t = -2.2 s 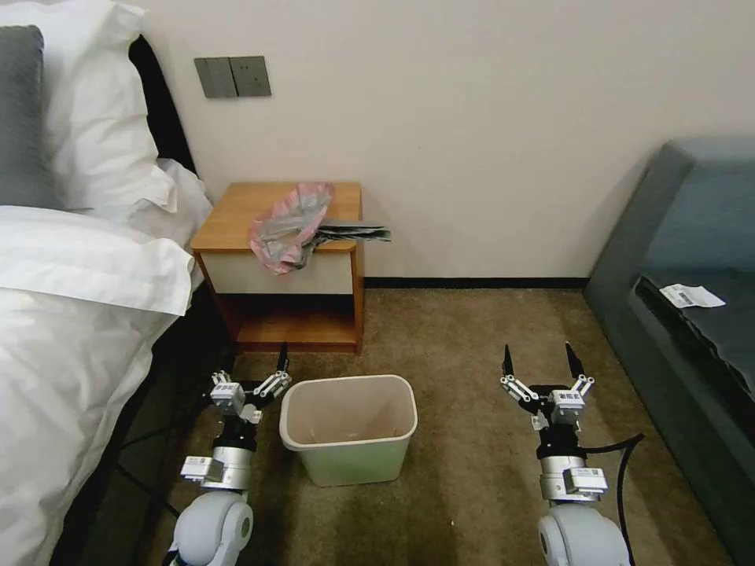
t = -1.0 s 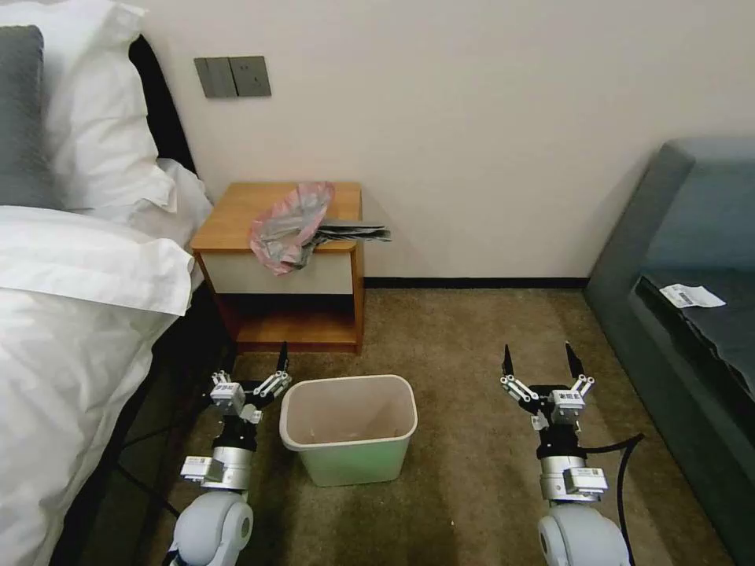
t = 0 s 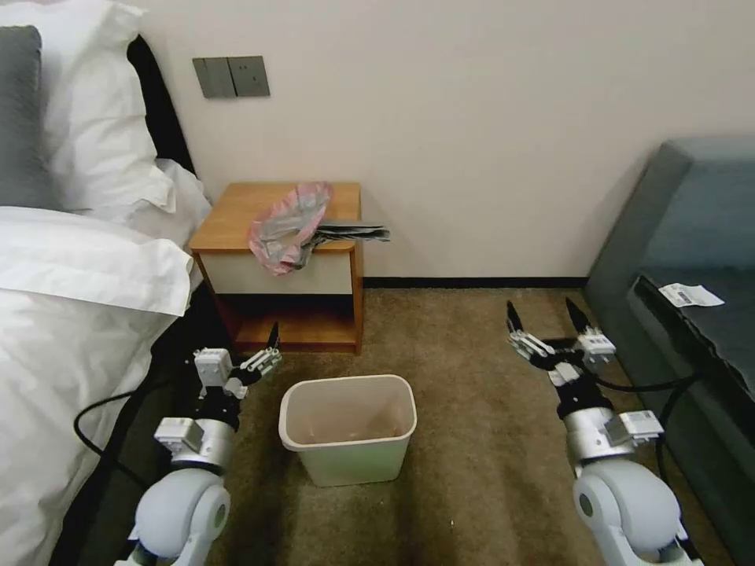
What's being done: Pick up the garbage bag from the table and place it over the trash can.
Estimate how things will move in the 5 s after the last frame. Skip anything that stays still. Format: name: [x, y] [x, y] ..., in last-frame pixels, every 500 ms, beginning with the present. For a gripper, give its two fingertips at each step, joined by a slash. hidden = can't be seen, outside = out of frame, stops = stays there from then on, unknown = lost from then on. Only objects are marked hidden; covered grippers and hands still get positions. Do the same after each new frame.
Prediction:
gray and pink garbage bag: [301, 229] [301, 229] [301, 229] [301, 229] [303, 228] [305, 228] [300, 265] [290, 328] [271, 343] [268, 331] [276, 356]
robot's left gripper: [222, 324]/[276, 322] [227, 325]/[282, 324] [229, 334]/[283, 333] [231, 337]/[285, 336] [231, 338]/[285, 338] [230, 341]/[284, 339] [215, 345]/[270, 340] [147, 323]/[207, 309] [157, 330]/[216, 316] [165, 333]/[222, 320] [139, 321]/[198, 306]
robot's right gripper: [569, 302]/[512, 304] [467, 241]/[425, 269] [405, 206]/[383, 245] [378, 208]/[365, 248] [369, 217]/[364, 238] [369, 226]/[369, 227] [374, 220]/[374, 221] [347, 296]/[347, 296] [318, 318]/[318, 319] [304, 300]/[304, 300] [314, 318]/[314, 318]

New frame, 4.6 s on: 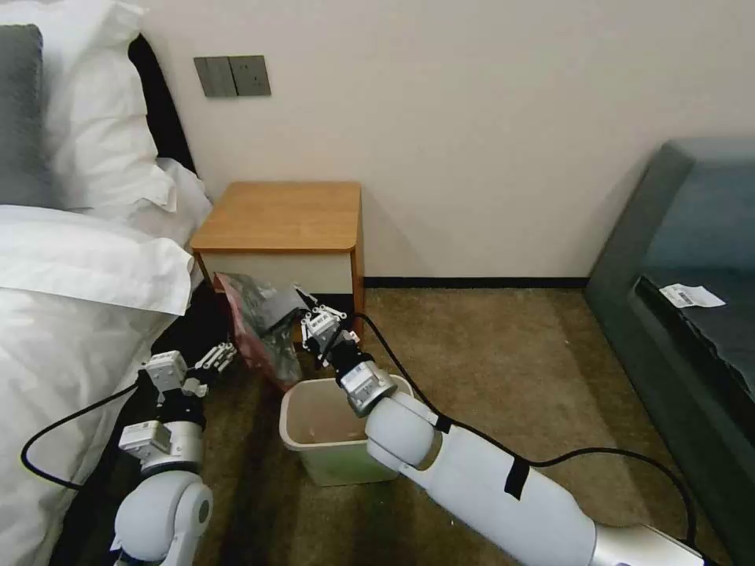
gray and pink garbage bag: [263, 325] [279, 364] [292, 395] [296, 398] [301, 400] [304, 401] [306, 400] [309, 400] [307, 401] [308, 404] [310, 409]
robot's left gripper: [166, 332]/[224, 320] [142, 322]/[201, 306] [163, 322]/[221, 309] [175, 324]/[233, 313] [192, 339]/[248, 333] [225, 349]/[276, 346] [249, 317]/[302, 315] [287, 388]/[332, 383] [267, 399]/[310, 390] [263, 402]/[303, 391] [273, 415]/[304, 409]
robot's right gripper: [298, 294]/[298, 294] [323, 335]/[322, 335] [358, 364]/[358, 364] [373, 385]/[371, 388] [396, 379]/[382, 410] [431, 367]/[413, 422] [439, 335]/[412, 385] [439, 347]/[410, 396] [435, 352]/[404, 401] [440, 357]/[409, 405] [443, 355]/[412, 402]

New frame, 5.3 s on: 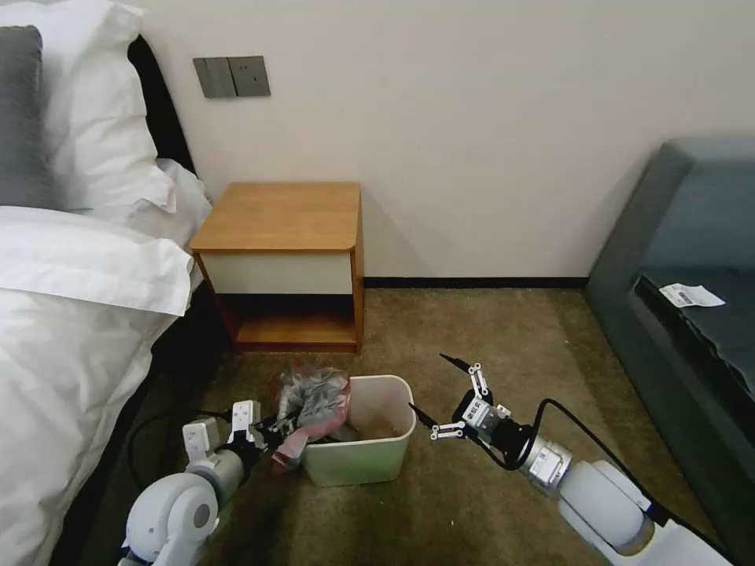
gray and pink garbage bag: [310, 413] [304, 408] [295, 387] [293, 362] [293, 348] [292, 348] [292, 346] [293, 341] [304, 329] [319, 325] [319, 318]
light green trash can: [348, 428] [343, 428] [337, 399] [335, 366] [334, 348] [334, 350] [333, 346] [333, 347] [331, 351] [322, 335] [321, 323]
robot's left gripper: [280, 415]/[297, 411] [282, 410]/[287, 409] [272, 378]/[277, 377] [265, 337]/[271, 336] [268, 339]/[274, 338] [264, 337]/[270, 336] [264, 336]/[270, 335] [263, 338]/[269, 337] [257, 342]/[263, 341] [248, 320]/[254, 319] [247, 314]/[253, 312]
robot's right gripper: [443, 356]/[412, 404] [444, 356]/[412, 404] [429, 326]/[386, 368] [373, 295]/[330, 328] [354, 282]/[314, 319] [340, 290]/[316, 313] [330, 299]/[327, 302] [334, 286]/[334, 286] [363, 261]/[363, 261] [409, 282]/[409, 282] [408, 300]/[407, 300]

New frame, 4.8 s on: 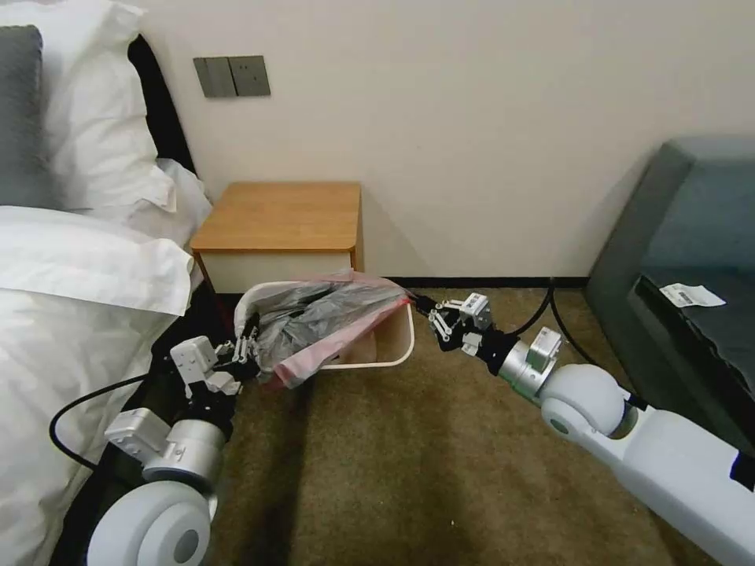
gray and pink garbage bag: [320, 324] [317, 308] [309, 308] [306, 301] [305, 301] [302, 300] [303, 298] [307, 297] [316, 302] [331, 311] [323, 317]
light green trash can: [323, 327] [319, 317] [310, 316] [309, 310] [309, 311] [307, 308] [305, 305] [304, 301] [311, 302] [323, 307] [317, 305]
robot's left gripper: [249, 315]/[255, 313] [246, 316]/[251, 314] [239, 318]/[245, 316] [236, 310]/[242, 308] [236, 313]/[242, 311] [233, 312]/[239, 310] [232, 311]/[238, 309] [226, 310]/[232, 307] [222, 303]/[228, 300] [250, 321]/[254, 317] [243, 317]/[248, 314]
robot's right gripper: [409, 292]/[409, 292] [423, 287]/[413, 296] [452, 274]/[422, 271] [381, 309]/[346, 298] [352, 312]/[316, 302] [351, 299]/[329, 294] [343, 292]/[343, 292] [361, 297]/[360, 297] [388, 321]/[388, 321] [418, 313]/[418, 313] [429, 323]/[421, 325]

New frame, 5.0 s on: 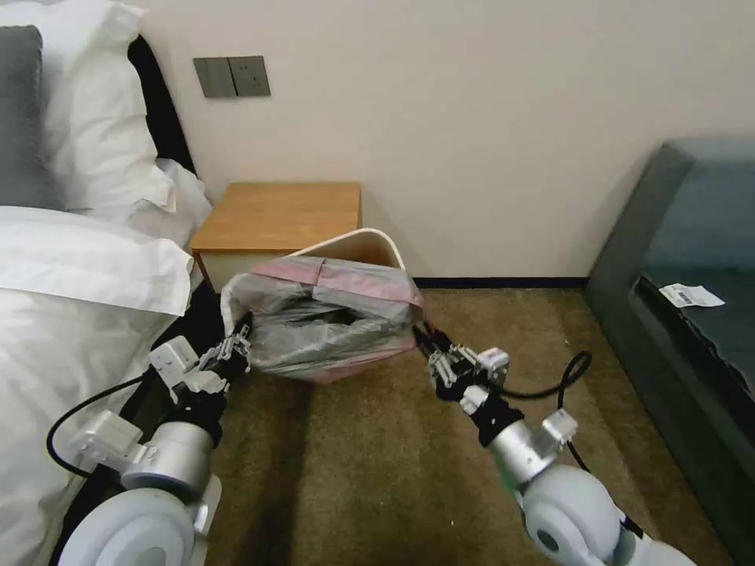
gray and pink garbage bag: [323, 317] [321, 310] [316, 328] [308, 338] [308, 340] [309, 341] [311, 338] [313, 335] [315, 333] [326, 329] [338, 326]
light green trash can: [317, 305] [315, 311] [314, 323] [306, 336] [306, 337] [307, 338] [309, 337] [311, 336] [314, 335] [325, 331] [336, 326]
robot's left gripper: [243, 317]/[248, 314] [241, 318]/[246, 315] [240, 324]/[245, 322] [230, 328]/[236, 326] [231, 328]/[237, 326] [231, 331]/[238, 329] [230, 329]/[237, 327] [230, 332]/[237, 330] [235, 340]/[241, 338] [247, 326]/[252, 323] [260, 333]/[264, 329]
robot's right gripper: [429, 323]/[421, 325] [433, 316]/[396, 350] [455, 290]/[401, 337] [412, 268]/[367, 319] [368, 270]/[329, 322] [369, 264]/[333, 316] [378, 257]/[346, 310] [405, 233]/[369, 280] [425, 216]/[384, 258] [436, 238]/[397, 276] [441, 264]/[404, 298]

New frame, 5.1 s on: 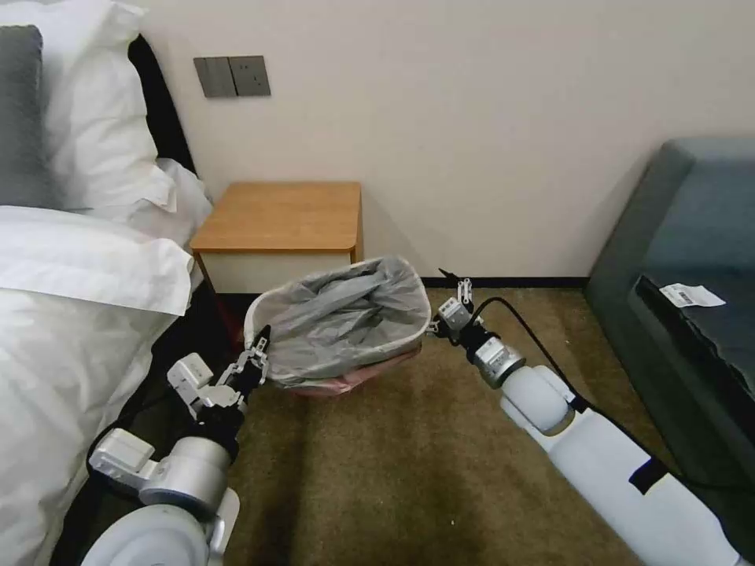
gray and pink garbage bag: [340, 325] [346, 329] [347, 311] [335, 292] [327, 305] [318, 319] [315, 325] [314, 324] [317, 327] [319, 336] [326, 341]
light green trash can: [339, 325] [345, 331] [345, 315] [333, 295] [325, 308] [317, 320] [313, 326] [313, 326] [314, 328] [313, 337] [323, 347]
robot's left gripper: [262, 331]/[266, 327] [266, 334]/[270, 329] [268, 320]/[272, 315] [257, 301]/[261, 297] [245, 316]/[251, 313] [257, 310]/[264, 309] [253, 311]/[260, 310] [254, 315]/[261, 315] [261, 313]/[267, 313] [272, 320]/[279, 320] [276, 325]/[283, 325]
robot's right gripper: [441, 271]/[405, 305] [443, 290]/[409, 320] [450, 302]/[417, 330] [455, 267]/[412, 296] [477, 210]/[421, 241] [336, 273]/[314, 313] [326, 311]/[323, 318] [328, 317]/[328, 317] [314, 325]/[314, 325] [308, 329]/[308, 329] [298, 334]/[298, 334]

